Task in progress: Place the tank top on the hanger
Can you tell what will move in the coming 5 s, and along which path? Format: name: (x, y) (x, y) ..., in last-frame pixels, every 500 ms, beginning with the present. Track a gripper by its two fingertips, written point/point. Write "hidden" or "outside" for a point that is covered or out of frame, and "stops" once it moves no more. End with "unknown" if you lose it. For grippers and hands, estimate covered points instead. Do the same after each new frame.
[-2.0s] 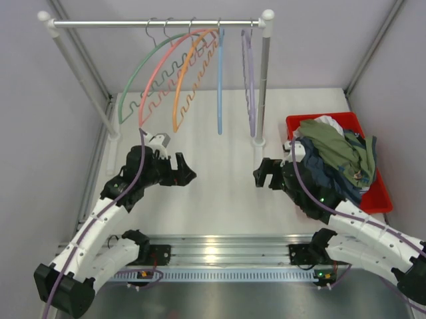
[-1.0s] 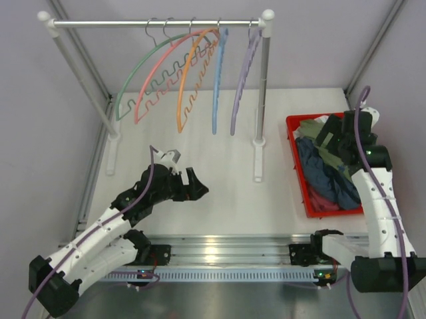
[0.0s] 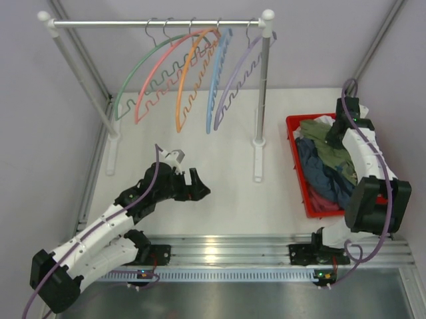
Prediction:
olive green tank top: (340, 152) (309, 119) (276, 177) (247, 198) (242, 205) (240, 207) (240, 207) (240, 207) (235, 210) (234, 217) (232, 219)
robot's left gripper: (191, 190)/(209, 191) (187, 177)/(206, 179) (177, 171)/(197, 171) (181, 184)/(201, 181) (207, 179)/(225, 177) (228, 191)/(244, 192) (232, 204)/(238, 204) (232, 204)/(234, 204) (214, 198)/(215, 198) (198, 196)/(213, 195) (214, 193)/(228, 196)
robot's right gripper: (333, 146)/(333, 146) (322, 103)/(323, 103) (259, 170)/(259, 170) (214, 219)/(215, 218) (244, 207)/(255, 206) (261, 174)/(270, 174) (255, 171)/(265, 170) (257, 172)/(257, 172) (261, 183)/(262, 183) (250, 226)/(254, 226) (262, 205)/(271, 206)

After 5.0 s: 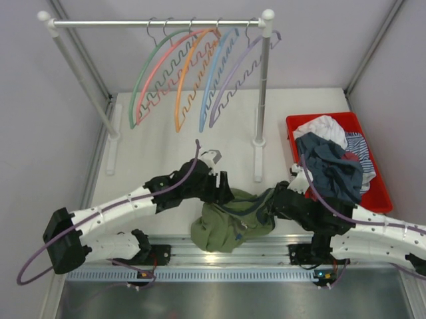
olive green tank top: (232, 219) (234, 218) (234, 218) (234, 217) (234, 214) (234, 213) (235, 212) (237, 209) (242, 187) (238, 142) (230, 181)
robot's left gripper: (219, 194)/(234, 197) (259, 188)/(270, 195) (264, 192)/(271, 196) (261, 192)/(261, 192) (231, 180)/(231, 180) (223, 180)/(223, 180) (222, 179)/(222, 179) (216, 176)/(216, 176) (206, 157)/(206, 157) (185, 93)/(185, 93) (197, 151)/(197, 151)
robot's right gripper: (267, 202)/(276, 204) (284, 192)/(293, 194) (287, 192)/(295, 194) (287, 192)/(296, 193) (277, 187)/(284, 189) (273, 185)/(284, 187) (278, 186)/(290, 188) (288, 171)/(289, 171) (302, 135)/(303, 135) (313, 62)/(314, 62) (285, 141)/(286, 141)

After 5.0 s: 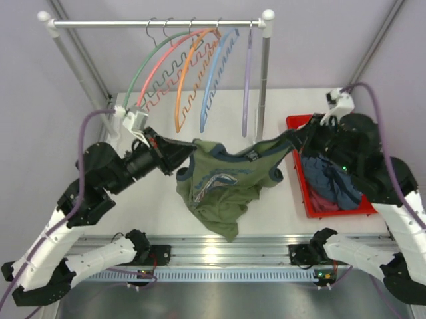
olive green tank top: (230, 181) (230, 207) stops
robot's left gripper: (196, 144)/(196, 144) (203, 203)/(203, 203) (190, 200)/(199, 197) (182, 188)/(192, 188) (167, 143)/(180, 150) (131, 63)/(163, 62) (98, 48)/(125, 45) (125, 58)/(145, 58) (134, 63)/(152, 64) (149, 67)/(157, 68) (153, 63)/(156, 63)
robot's right gripper: (287, 134)/(288, 134) (264, 206)/(265, 206) (258, 207)/(260, 207) (253, 201)/(267, 201) (253, 197)/(268, 196) (251, 198)/(267, 195) (250, 199)/(265, 195) (248, 199)/(262, 196) (249, 199)/(263, 196) stops

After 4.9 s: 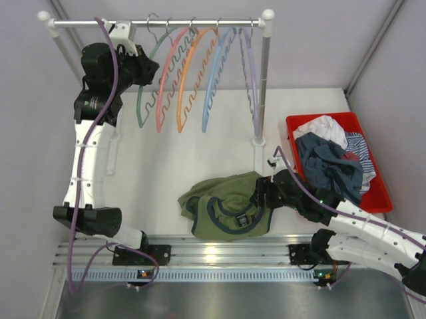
green hanger: (157, 68) (147, 65) (139, 93) (148, 144) (169, 185) (182, 203) (189, 207) (197, 207) (206, 210) (215, 209) (224, 203)
robot's left gripper: (154, 64)/(156, 64) (142, 61)/(145, 61) (130, 87)/(133, 86) (144, 143)/(147, 143) (161, 185)/(163, 186) (174, 204)/(176, 205) (180, 203)/(182, 204) (189, 200)/(190, 201) (199, 204)/(200, 206) (211, 201)/(213, 203) (220, 198)/(221, 200)
robot's right gripper: (251, 199)/(265, 196) (251, 199)/(266, 196) (251, 199)/(266, 196) (254, 201)/(269, 196) (256, 202)/(270, 199) (258, 203)/(268, 200) (265, 200)/(265, 200) (267, 198)/(268, 198) (268, 198)/(269, 198) (267, 195)/(268, 195) (265, 190)/(266, 190)

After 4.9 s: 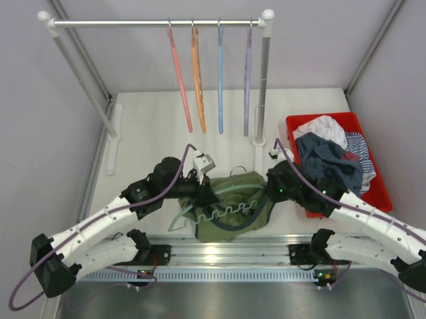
green hanger: (223, 203) (234, 200) (240, 198) (245, 197) (247, 196) (248, 194) (251, 197) (254, 199) (251, 202) stops
robot's left gripper: (219, 198)/(221, 200) (229, 195)/(230, 197) (236, 193)/(237, 195) (244, 195)/(244, 196) (241, 192)/(242, 194) (244, 190)/(245, 192) (249, 192)/(250, 194) (255, 192)/(256, 194) (253, 186)/(256, 191) (237, 171)/(243, 175) (209, 189)/(216, 190)
robot's right gripper: (266, 191)/(266, 191) (264, 185)/(265, 185) (266, 183)/(267, 183) (267, 181)/(268, 181) (267, 179)/(268, 179) (266, 176)/(270, 175) (263, 175)/(270, 172) (258, 174)/(262, 172) (260, 177)/(261, 176) stops

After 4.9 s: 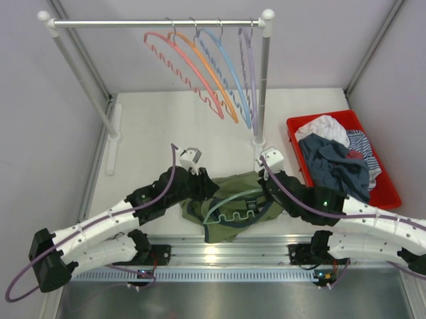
green hanger: (252, 204) (252, 203) (253, 203) (255, 197) (256, 196) (248, 193) (236, 189) (232, 191) (230, 193) (229, 196) (229, 198)
robot's left gripper: (212, 185)/(219, 187) (205, 200)/(216, 203) (206, 203)/(215, 206) (207, 205)/(207, 205) (206, 206)/(206, 206) (217, 188)/(217, 188) (222, 175)/(222, 175) (212, 171)/(223, 175) (205, 176)/(215, 186) (214, 187)/(221, 196) (220, 196)/(221, 199)
robot's right gripper: (261, 180)/(262, 179) (262, 179)/(263, 178) (263, 179)/(264, 179) (269, 174)/(270, 173) (271, 173)/(272, 172) (264, 169)/(265, 169) (252, 166)/(253, 165) (245, 167)/(246, 167) (247, 169)/(248, 168) (245, 170)/(246, 169) (243, 170)/(246, 168)

